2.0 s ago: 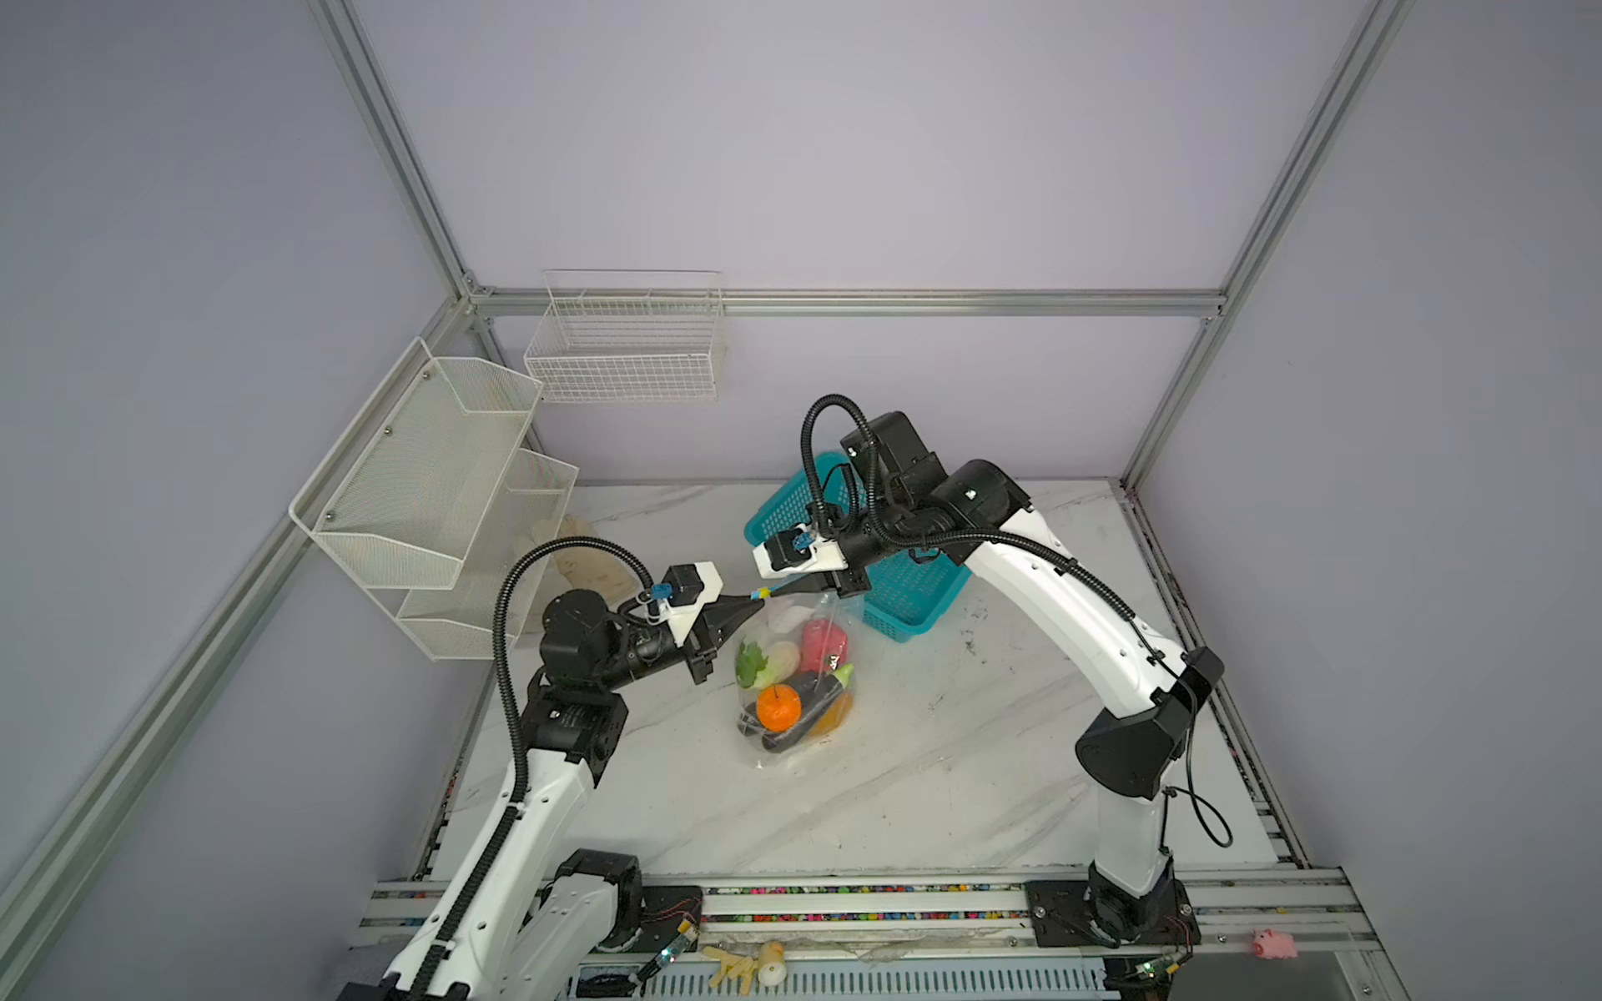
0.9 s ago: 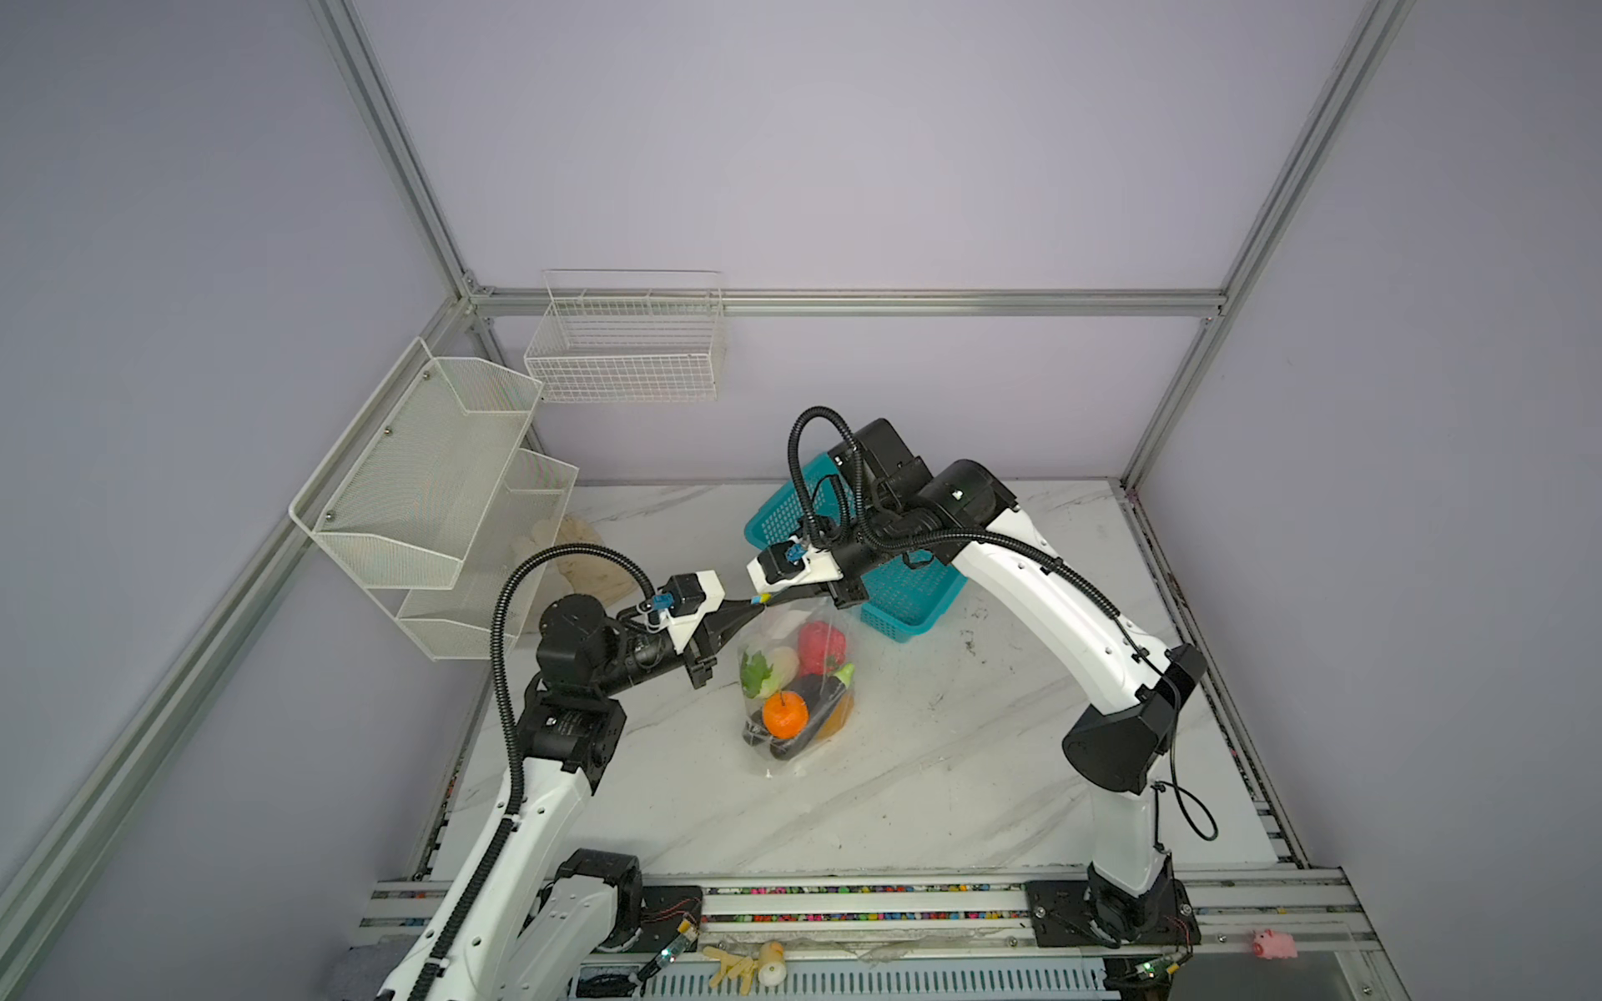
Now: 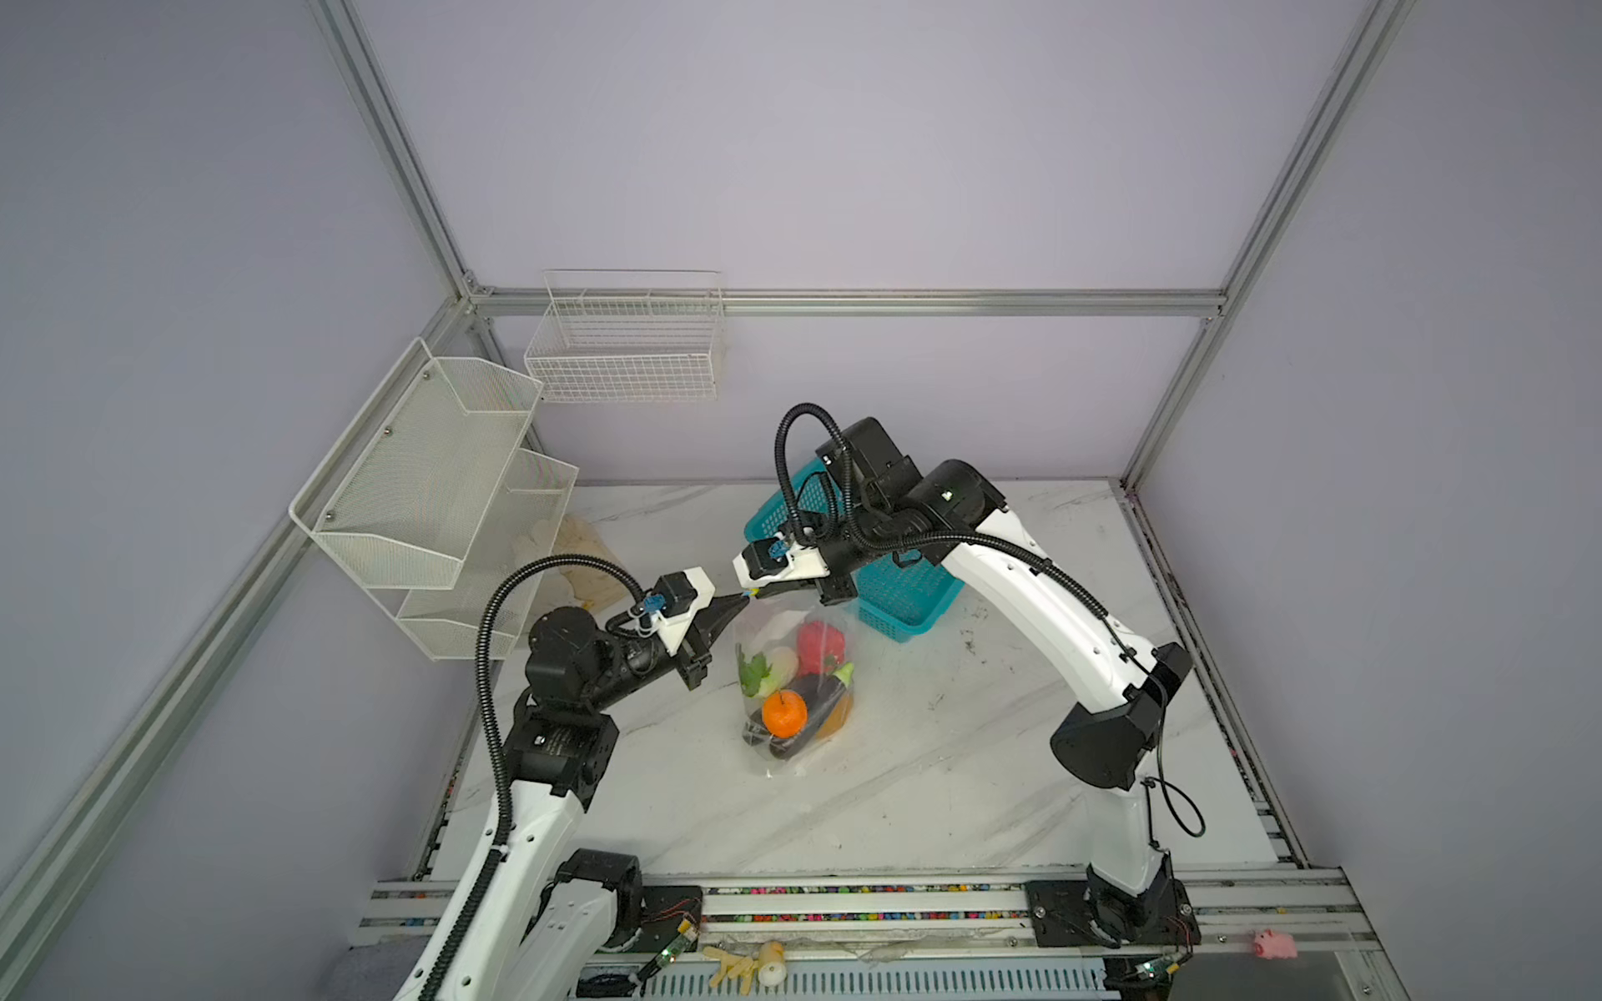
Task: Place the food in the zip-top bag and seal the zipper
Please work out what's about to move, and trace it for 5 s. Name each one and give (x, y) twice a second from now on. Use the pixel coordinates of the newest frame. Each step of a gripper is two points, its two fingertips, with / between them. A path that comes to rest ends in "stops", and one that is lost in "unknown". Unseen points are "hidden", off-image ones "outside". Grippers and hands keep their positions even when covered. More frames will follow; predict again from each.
clear zip-top bag with blue zipper: (796, 673) (793, 671) (793, 671) (793, 669) (795, 666) (801, 655) (808, 642) stops
orange toy fruit: (784, 713) (778, 711) (776, 711) (776, 711) (778, 709) (771, 697) (762, 682) stops
robot's left gripper: (746, 597)/(747, 599) (741, 594)/(745, 600) (748, 593)/(759, 610) (757, 589)/(763, 598) (759, 586)/(760, 587) (751, 575)/(752, 577) (750, 571)/(752, 573) (760, 541)/(774, 562) (771, 549)/(780, 566) stops
robot's right gripper: (760, 593)/(757, 587) (767, 585)/(765, 579) (767, 584)/(765, 578) (766, 583)/(764, 577) (766, 582)/(764, 576) (771, 571)/(770, 565) (792, 554)/(791, 548) stops

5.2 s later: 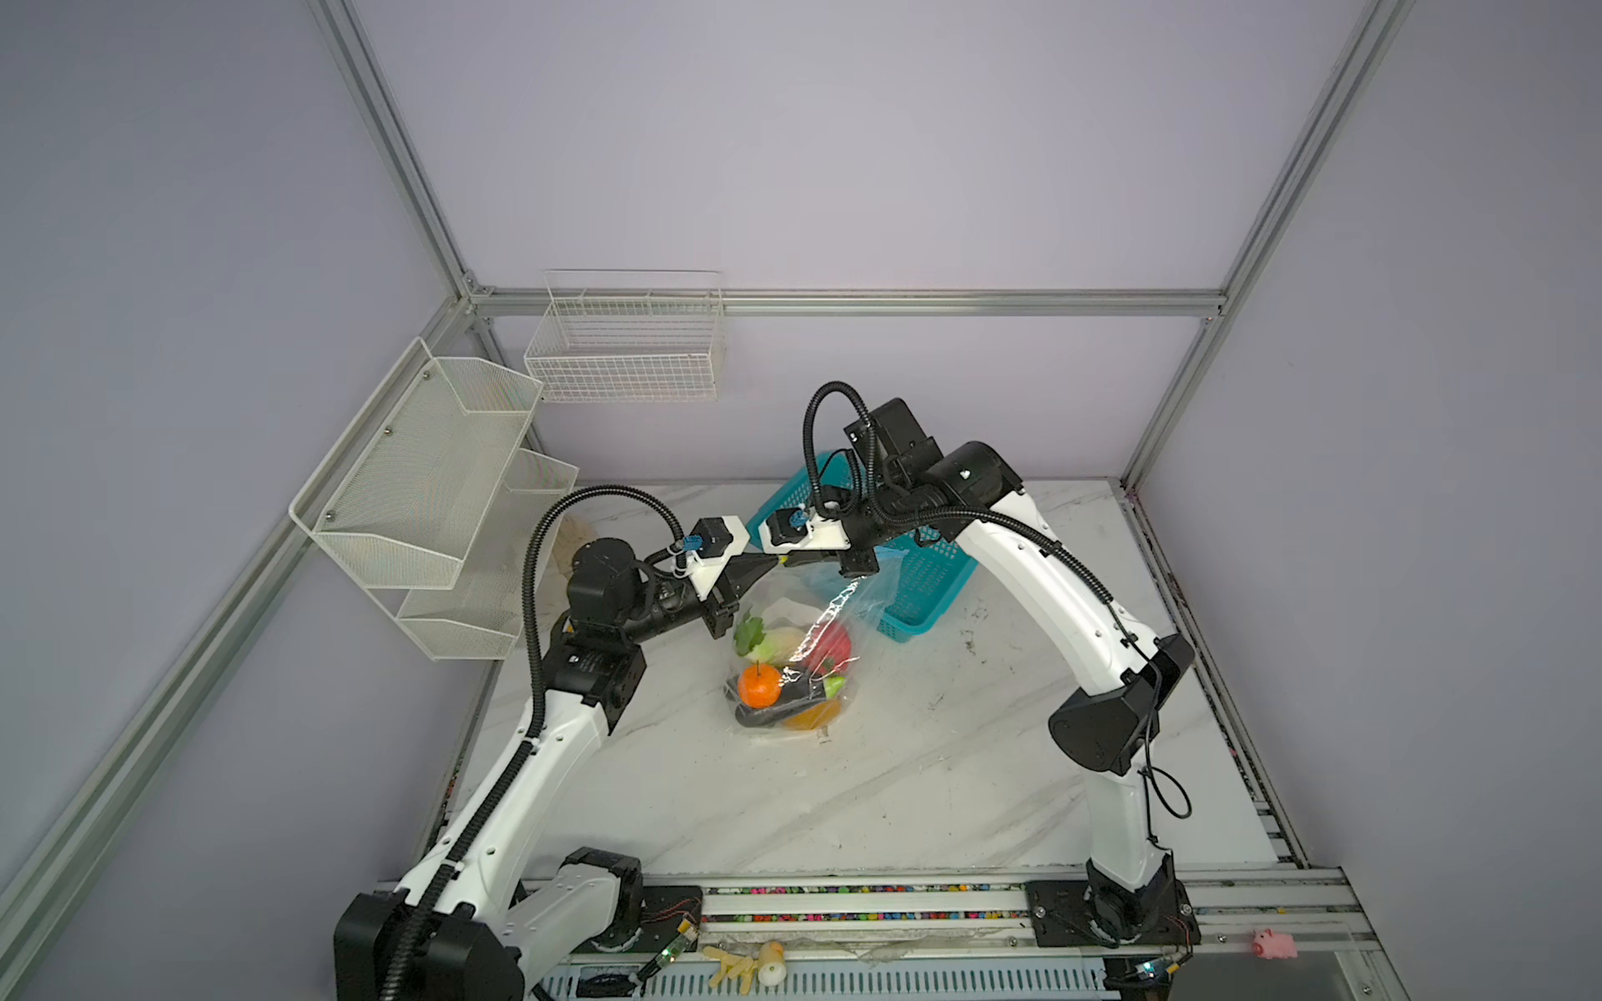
orange toy fruit: (758, 686) (761, 691) (758, 688) (747, 685) (748, 686) (750, 686) (751, 686) (749, 683) (746, 678) (746, 654) (746, 639)
dark purple toy eggplant: (786, 703) (787, 706) (786, 703) (773, 698) (773, 698) (775, 698) (776, 697) (775, 695) (773, 693) (771, 676) (769, 666)
yellow toy mango: (811, 713) (811, 713) (809, 710) (798, 703) (798, 705) (798, 706) (798, 704) (798, 702) (798, 700) (794, 690) (792, 684)
robot's left gripper: (775, 557)/(775, 559) (764, 555)/(765, 556) (747, 545)/(748, 547) (742, 546)/(744, 547) (744, 546)/(745, 547) (745, 548)/(746, 549) (744, 547)/(745, 548) (736, 551)/(737, 552) (727, 546)/(728, 547) (710, 536)/(721, 546) (749, 517)/(777, 556)
robot's right gripper: (788, 563)/(786, 558) (792, 565)/(790, 556) (825, 547)/(824, 539) (831, 569)/(822, 525) (792, 565)/(783, 536) (785, 560)/(779, 540) (784, 551)/(782, 545) (788, 555)/(786, 549) (805, 549)/(803, 543) (835, 540)/(834, 534) (825, 548)/(824, 542)

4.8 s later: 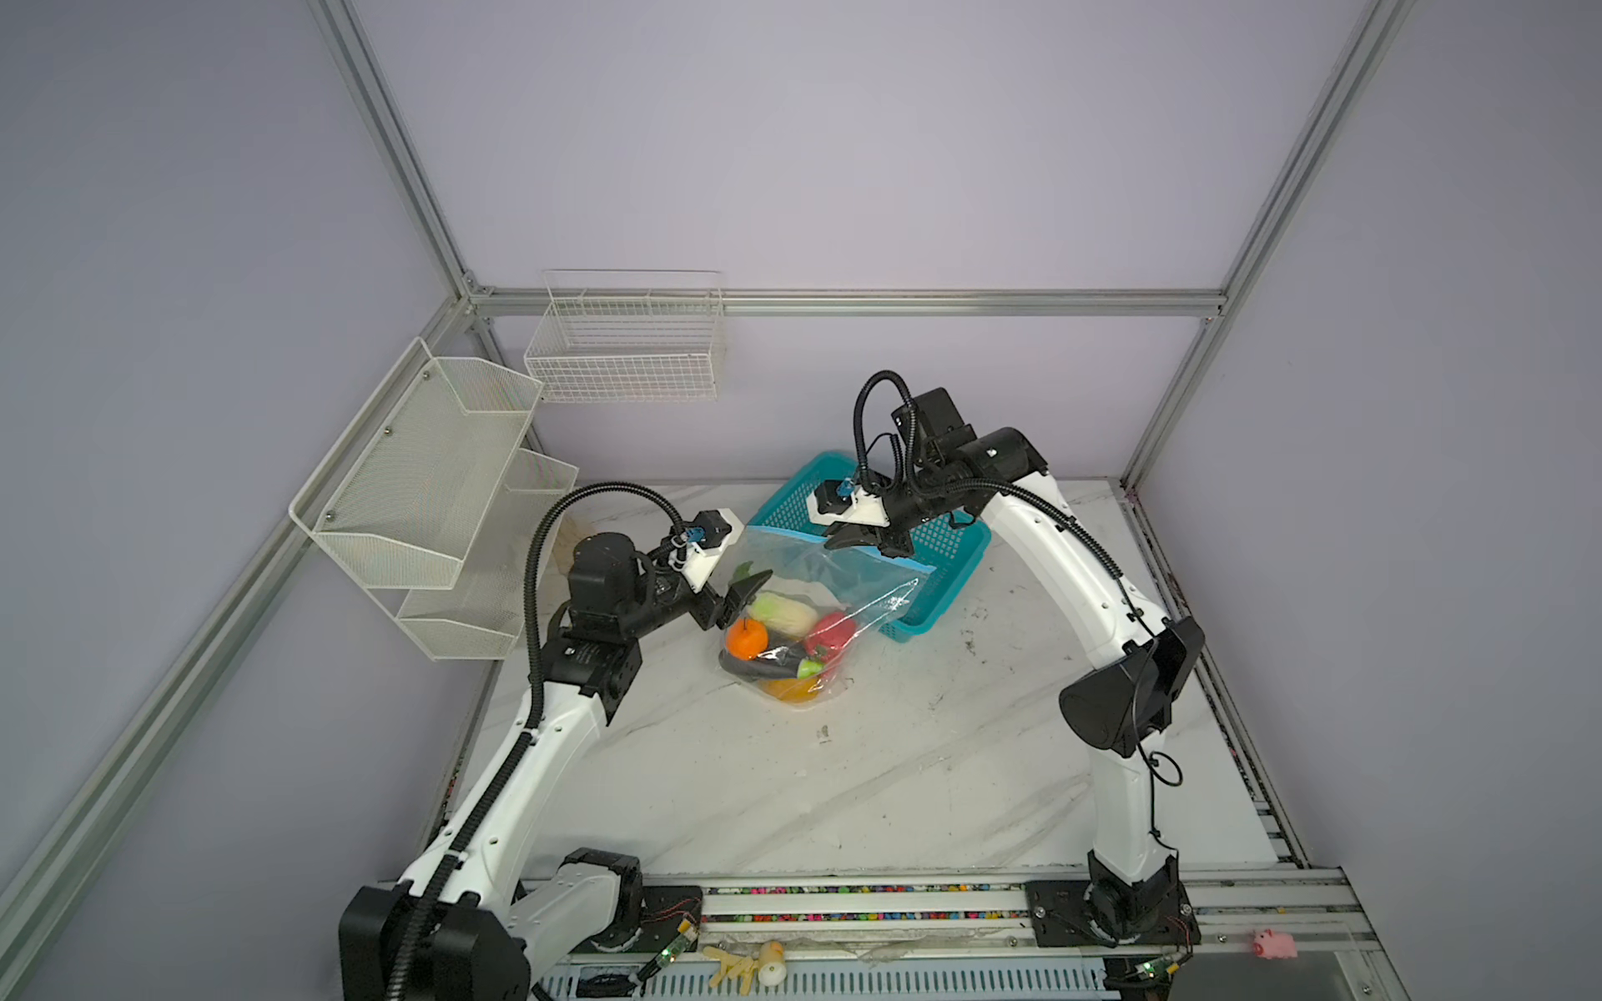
clear zip-top bag with blue zipper: (813, 613) (815, 614) (816, 615) (808, 614) (794, 612) (783, 610) (779, 607) (781, 606) (756, 618) (746, 676) (746, 688)
orange toy fruit: (746, 638) (747, 639) (748, 640) (745, 645) (739, 653) (733, 658) (728, 658) (728, 658) (706, 668) (716, 746) (718, 733)
dark purple toy eggplant: (768, 666) (771, 667) (773, 668) (771, 670) (768, 672) (762, 672) (757, 671) (758, 671) (736, 678) (751, 748) (753, 738)
red toy pepper: (831, 633) (832, 634) (833, 635) (827, 631) (817, 623) (808, 618) (804, 618) (806, 618) (781, 623) (786, 673) (778, 678)
white toy radish with green leaves: (778, 611) (778, 612) (778, 613) (770, 614) (757, 617) (746, 618) (744, 618) (746, 618) (718, 626) (716, 696) (708, 696)
yellow toy mango: (791, 683) (793, 684) (795, 685) (794, 684) (791, 680) (787, 678) (784, 678) (786, 678) (758, 681) (776, 743) (793, 753)
robot's left gripper: (734, 529)/(770, 571) (760, 518)/(779, 548) (773, 536)/(776, 541) (763, 533)/(764, 535) (735, 531)/(736, 532) (717, 529)/(718, 530) (712, 533)/(714, 534) (711, 532)/(713, 533) (702, 555)/(703, 556) (679, 622)/(680, 623) (674, 617)/(675, 617)
robot's right gripper: (828, 545)/(826, 539) (824, 549)/(823, 543) (823, 549)/(822, 543) (817, 547)/(816, 541) (816, 540)/(815, 534) (836, 533)/(835, 527) (856, 529)/(856, 524) (863, 528)/(863, 522) (846, 536)/(846, 530) (827, 569)/(827, 563) (772, 585)/(774, 562)

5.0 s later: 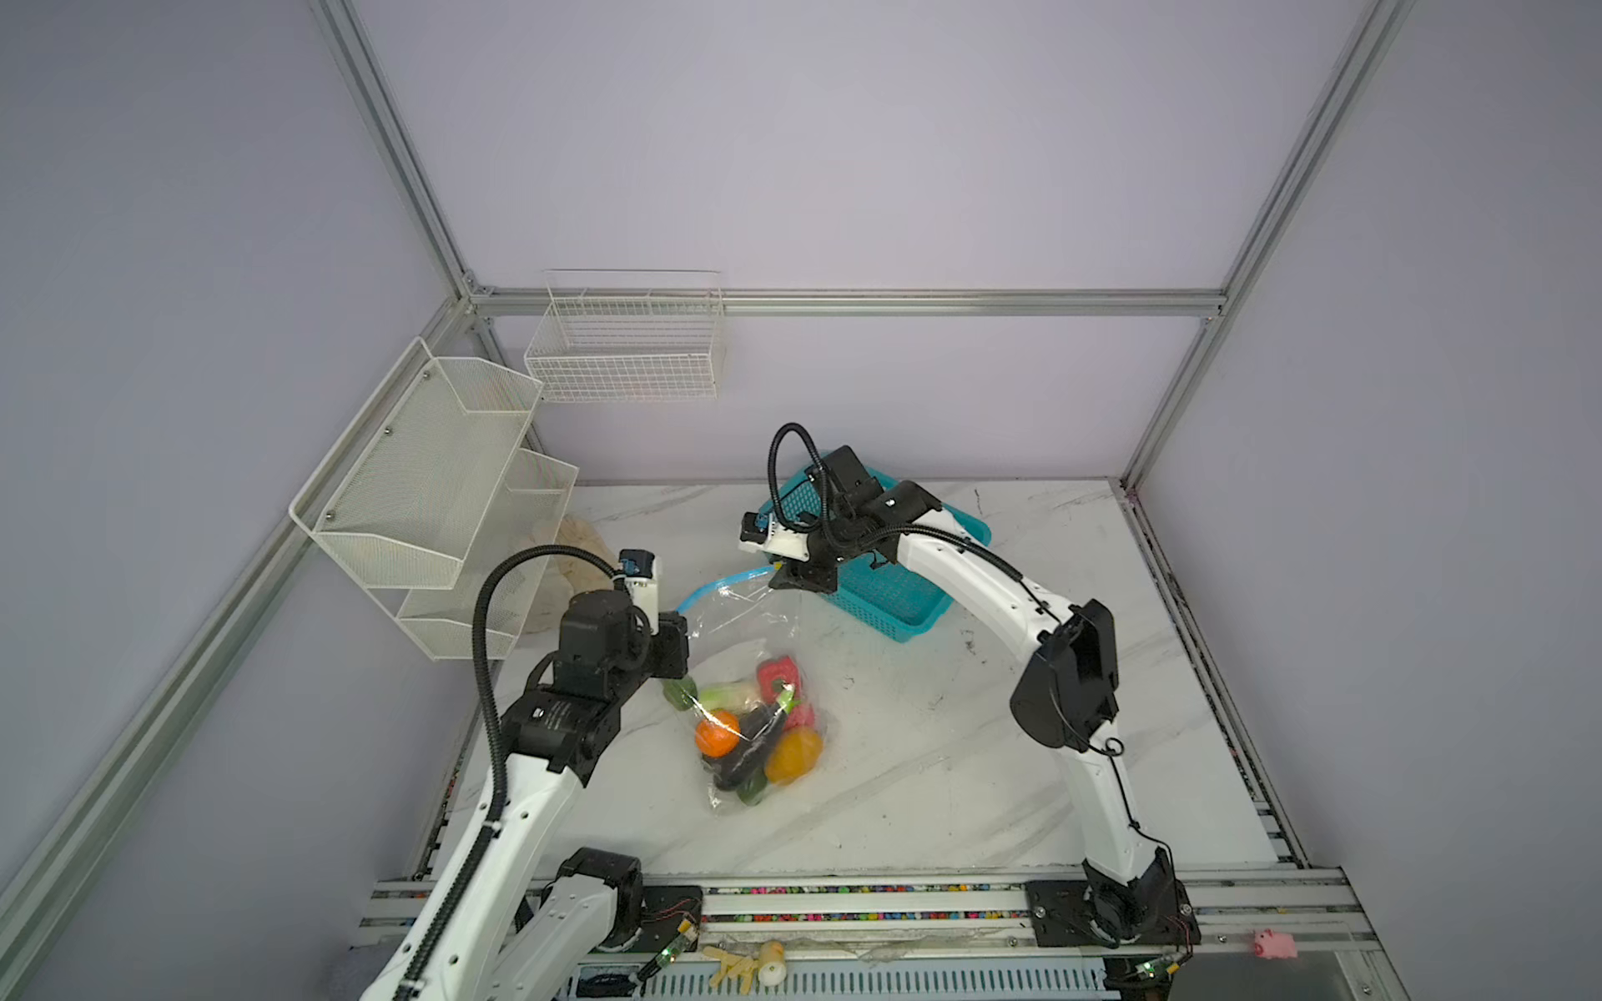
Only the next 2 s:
dark purple toy eggplant: (753, 738) (730, 722) stops
red toy pepper: (778, 678) (739, 664) stops
robot's left gripper: (674, 617)/(675, 617) (624, 628)/(654, 621) (587, 615)/(649, 597) (575, 605)/(643, 586) (567, 644)/(632, 624)
robot's right gripper: (772, 585)/(774, 562) (766, 554)/(776, 505) (820, 511)/(855, 469) (928, 561)/(985, 540) (1019, 567)/(1084, 575)

